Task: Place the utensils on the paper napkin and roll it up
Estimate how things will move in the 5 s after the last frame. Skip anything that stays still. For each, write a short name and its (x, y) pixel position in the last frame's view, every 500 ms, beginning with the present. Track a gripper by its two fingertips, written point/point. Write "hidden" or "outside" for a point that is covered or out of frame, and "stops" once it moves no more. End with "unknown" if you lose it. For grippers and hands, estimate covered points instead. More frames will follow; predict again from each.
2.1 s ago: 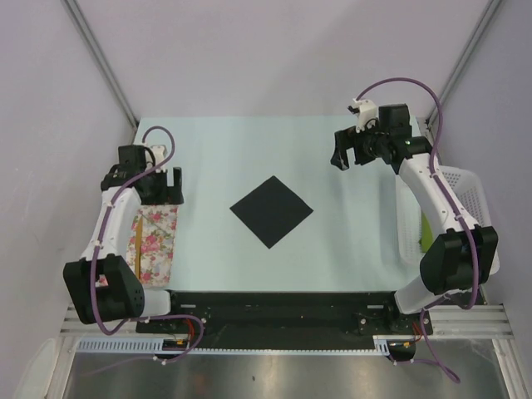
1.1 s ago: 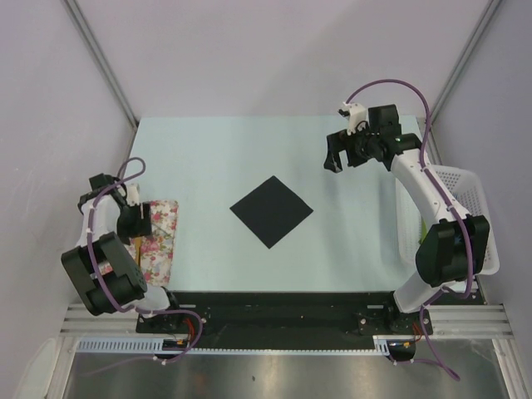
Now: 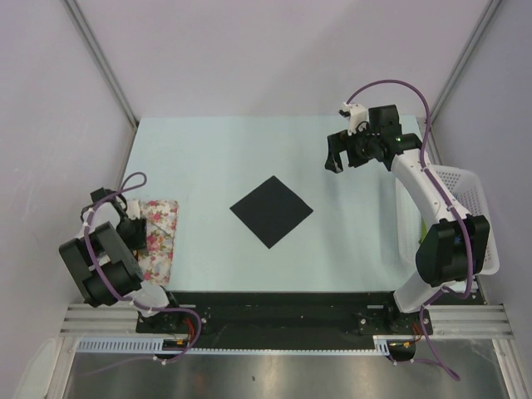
gold knife: (138, 246) (138, 246) (140, 245) (138, 235) (135, 216) (174, 200) (241, 187) (268, 187) (267, 196) stops
robot's left gripper: (134, 256)/(147, 254) (132, 251)/(145, 249) (139, 251)/(143, 250) (140, 252)/(140, 252) (130, 242)/(130, 242) (171, 179)/(171, 179) (249, 168)/(249, 168) (273, 184)/(273, 184) (268, 198)/(268, 198) (269, 199)/(269, 199) (266, 198)/(276, 198)
robot's right gripper: (326, 166)/(348, 157) (326, 166)/(348, 157) (326, 167)/(349, 158) (327, 167)/(349, 158) (327, 167)/(350, 158) (333, 167)/(357, 158) (353, 162)/(379, 155) (354, 163)/(381, 157) (356, 168)/(382, 161) stops

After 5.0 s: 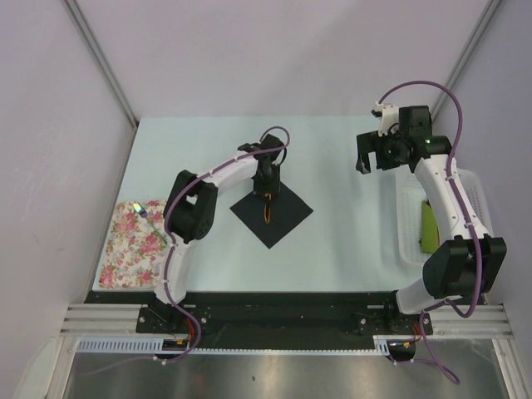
iridescent fork: (152, 224) (152, 224) (152, 224) (152, 225) (165, 218) (220, 188) (268, 177) (274, 188) (276, 193) stops
robot's left gripper: (266, 198)/(276, 198) (233, 161)/(245, 160) (139, 221)/(151, 213) (147, 230)/(157, 224) (154, 225)/(154, 225) (190, 160)/(190, 160) (275, 183)/(275, 183) (277, 190)/(277, 190) (277, 192)/(277, 192) (274, 194)/(275, 194) (268, 189)/(278, 188)
robot's right gripper: (358, 167)/(385, 161) (354, 165)/(381, 158) (337, 167)/(361, 158) (332, 167)/(356, 157) (333, 167)/(357, 157) (334, 167)/(358, 156) (336, 171)/(361, 160) (340, 171)/(365, 161) stops

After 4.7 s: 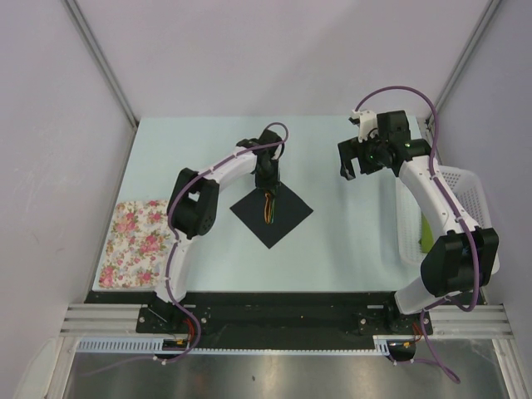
robot's left gripper: (273, 194)/(275, 194) (252, 159)/(273, 158) (234, 178)/(252, 199) (254, 221)/(257, 229) (255, 178)/(262, 180) (256, 185)/(258, 186) (257, 188)/(259, 188) (257, 187)/(260, 187) stops
robot's right gripper: (342, 173)/(367, 163) (338, 171)/(362, 161) (310, 175)/(330, 169) (298, 188)/(306, 187) (298, 193)/(299, 193) (298, 195)/(300, 195) (299, 196)/(301, 196) stops

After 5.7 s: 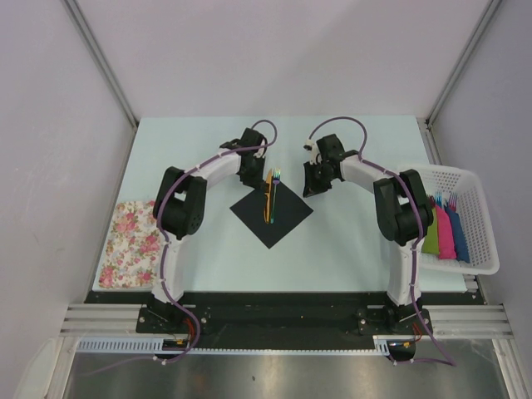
robot's left gripper: (257, 188)/(261, 188) (258, 188)/(263, 189) (258, 188)/(265, 189) (258, 188)/(266, 188) (256, 183)/(267, 186) (256, 206)/(259, 208) (259, 207)/(262, 208) (259, 208)/(263, 209) (259, 208)/(265, 209) (258, 208)/(266, 210) (256, 203)/(263, 205)
robot's right gripper: (305, 195)/(306, 195) (307, 194)/(308, 194) (308, 194)/(309, 194) (308, 194)/(309, 194) (305, 192)/(307, 192) (295, 195)/(296, 195) (294, 203)/(294, 203) (295, 204)/(295, 204) (296, 204)/(296, 204) (297, 204)/(297, 204) (291, 192)/(291, 192)

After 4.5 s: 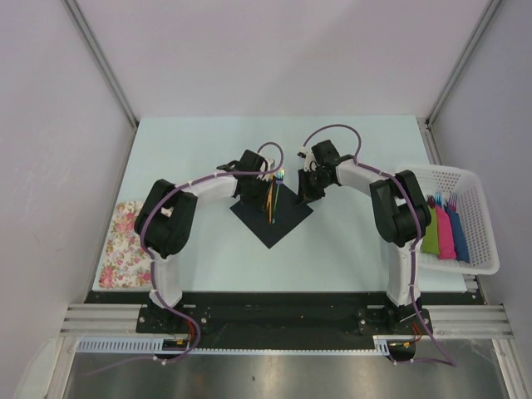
robot's left gripper: (258, 208)/(265, 210) (256, 204)/(263, 206) (258, 185)/(263, 186) (258, 193)/(262, 194) (257, 192)/(263, 193) (257, 193)/(264, 193) (257, 193)/(265, 193) (257, 193)/(261, 193) (258, 193)/(263, 194) stops
robot's right gripper: (297, 204)/(297, 204) (292, 193)/(292, 193) (282, 187)/(282, 187) (285, 195)/(285, 195) (285, 195)/(285, 195) (287, 194)/(287, 194) (287, 194)/(287, 194) (289, 192)/(289, 192) stops

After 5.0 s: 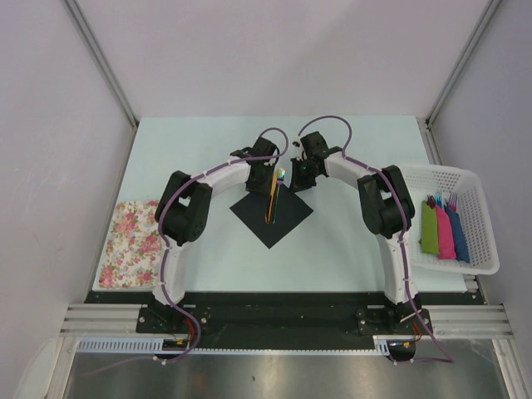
robot's left gripper: (258, 193)/(267, 194) (258, 193)/(268, 194) (257, 188)/(268, 189) (247, 197)/(257, 197) (247, 198)/(258, 198) (247, 198)/(257, 198) (246, 198)/(257, 198) (246, 198)/(257, 198) (246, 198)/(259, 197) (244, 178)/(259, 187) (263, 237)/(262, 253)
robot's right gripper: (291, 192)/(291, 192) (291, 192)/(291, 192) (290, 189)/(290, 189) (285, 184)/(285, 184) (283, 191)/(283, 191) (283, 190)/(283, 190) (281, 189)/(282, 189) (278, 189)/(282, 189) (279, 188)/(283, 188) (276, 169)/(286, 169) (274, 192)/(292, 192)

